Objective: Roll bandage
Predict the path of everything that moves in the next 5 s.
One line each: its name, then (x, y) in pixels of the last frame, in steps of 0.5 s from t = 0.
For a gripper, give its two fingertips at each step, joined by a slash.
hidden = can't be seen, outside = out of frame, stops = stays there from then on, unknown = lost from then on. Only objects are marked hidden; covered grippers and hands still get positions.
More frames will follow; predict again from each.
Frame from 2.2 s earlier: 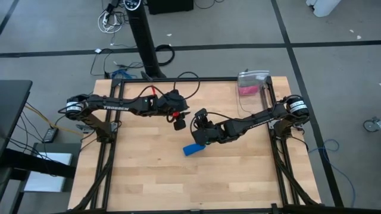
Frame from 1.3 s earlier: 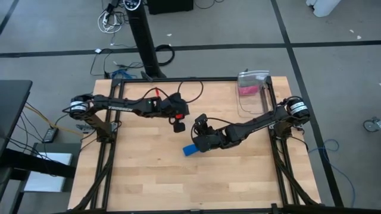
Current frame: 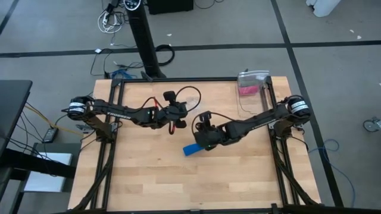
blue bandage roll: (194, 148) (194, 148) hidden (189, 147) (194, 136) (191, 124) (190, 122) (190, 122) (190, 121) (192, 121) (195, 121)
clear plastic bag: (188, 111) (189, 111) (189, 111) (191, 115) (196, 120) (199, 121) (198, 120) (198, 120) (199, 119) stops
robot's left gripper: (186, 102)/(186, 102) (185, 103)/(185, 103) (185, 104)/(185, 104) (188, 109)/(188, 109) (192, 116)/(192, 116) (194, 116)/(194, 116) (194, 116)/(194, 116) (195, 116)/(195, 116) (194, 116)/(194, 116) (196, 121)/(196, 121) (198, 119)/(198, 119)
robot's right gripper: (198, 127)/(197, 125) (195, 154)/(193, 146) (191, 154)/(188, 145) (185, 149)/(185, 148) (190, 138)/(191, 136) (187, 125)/(188, 123) (186, 123)/(186, 121) (186, 123)/(187, 121) (186, 120)/(187, 118) (188, 118)/(189, 116) (192, 120)/(193, 118)

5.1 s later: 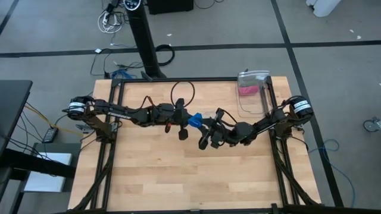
blue bandage roll: (195, 121) (195, 119) (196, 118) (197, 119) (199, 121) (203, 118) (202, 120) (201, 122) (199, 124) (208, 137) (220, 153)
clear plastic bag: (202, 120) (202, 119) (202, 119) (202, 121) (203, 123) (204, 124) (203, 125) (202, 126) (201, 127) (195, 132) (194, 132)
robot's left gripper: (198, 119)/(198, 119) (199, 121)/(199, 121) (200, 121)/(200, 121) (199, 122)/(199, 122) (199, 122)/(199, 122) (198, 123)/(198, 123) (199, 123)/(199, 123) (198, 122)/(198, 122) (196, 123)/(196, 123) (192, 128)/(192, 128) (190, 126)/(190, 126)
robot's right gripper: (192, 121)/(193, 119) (192, 120)/(192, 118) (192, 118)/(193, 116) (193, 119)/(194, 118) (193, 120)/(199, 111) (197, 114)/(200, 110) (193, 113)/(195, 111) (193, 119)/(194, 117) (188, 126)/(195, 114) (192, 116)/(195, 113) (199, 130)/(201, 125)

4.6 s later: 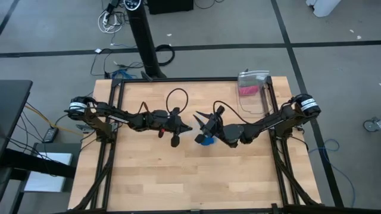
blue bandage roll: (210, 140) (223, 156) stops
clear plastic bag: (193, 133) (194, 131) (193, 116) (195, 117) (195, 115) (197, 110) (198, 102) (193, 96) (194, 91) (196, 89) (198, 93)
robot's left gripper: (192, 129)/(192, 129) (190, 125)/(190, 125) (188, 115)/(188, 115) (189, 117)/(189, 117) (188, 114)/(188, 114) (189, 113)/(190, 114) (186, 110)/(190, 117) (176, 117)/(181, 125) (175, 110)/(180, 118) (178, 107)/(184, 115) (180, 109)/(182, 111)
robot's right gripper: (194, 115)/(196, 112) (199, 131)/(201, 127) (194, 127)/(198, 121) (191, 113)/(195, 109) (193, 110)/(193, 110) (194, 118)/(194, 118) (196, 112)/(196, 112) (196, 105)/(196, 105) (196, 101)/(196, 101) stops

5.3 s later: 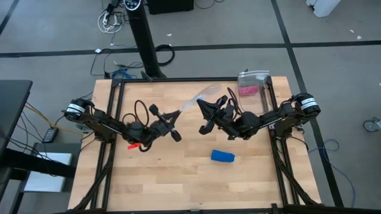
clear plastic bag: (201, 97) (197, 115) (194, 133) (192, 146) (192, 148) (192, 148) (193, 147) (195, 146) (192, 139) (185, 141) (174, 151)
robot's left gripper: (181, 110)/(181, 110) (178, 109)/(178, 109) (176, 115)/(176, 115) (179, 123)/(179, 123) (173, 142)/(173, 142) (171, 146)/(171, 150) (171, 144)/(170, 151) (172, 141)/(172, 148) (162, 139)/(161, 147) (167, 133)/(166, 141) (172, 131)/(170, 139)
robot's right gripper: (198, 100)/(198, 100) (196, 109)/(198, 106) (196, 132)/(198, 128) (200, 132)/(201, 128) (190, 157)/(190, 150) (180, 165)/(179, 159) (180, 162)/(179, 157) (180, 153)/(180, 153) (189, 143)/(190, 143) (190, 147)/(190, 147) (178, 158)/(178, 158)

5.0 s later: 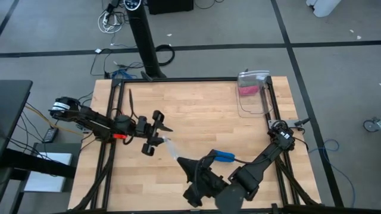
clear plastic bag: (174, 151) (175, 152) (176, 152) (187, 144) (195, 137) stops
robot's left gripper: (172, 131)/(170, 139) (166, 136)/(162, 144) (165, 138)/(164, 140) (171, 140)/(171, 140) (179, 132)/(179, 132) (179, 133)/(179, 133) (179, 135)/(179, 135) (179, 135)/(179, 135) (179, 135)/(179, 135) (180, 137)/(180, 137) (180, 138)/(180, 138)
robot's right gripper: (178, 158)/(178, 158) (176, 160)/(176, 160) (175, 161)/(175, 161) (184, 153)/(186, 151) (198, 146)/(200, 141) (191, 138)/(191, 138) (191, 136)/(191, 136) (191, 137)/(191, 137) stops

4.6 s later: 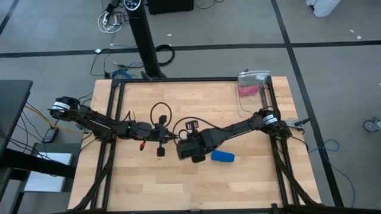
blue bandage roll: (223, 156) (223, 156) (223, 156) (223, 156) (223, 156) (223, 156) (221, 156) (211, 159) (201, 161) (193, 162) (191, 156)
clear plastic bag: (193, 137) (193, 138) (192, 138) (195, 140) (195, 140) (194, 139) (194, 139) (194, 141) (194, 142) stops
robot's right gripper: (190, 139)/(190, 138) (190, 139)/(190, 136) (190, 143)/(190, 134) (190, 146)/(190, 137) (190, 152)/(190, 141) (212, 164)/(213, 152) (227, 164)/(228, 153) (219, 163)/(221, 153) (217, 163)/(218, 158) (188, 160)/(188, 159) (183, 148)/(183, 146)

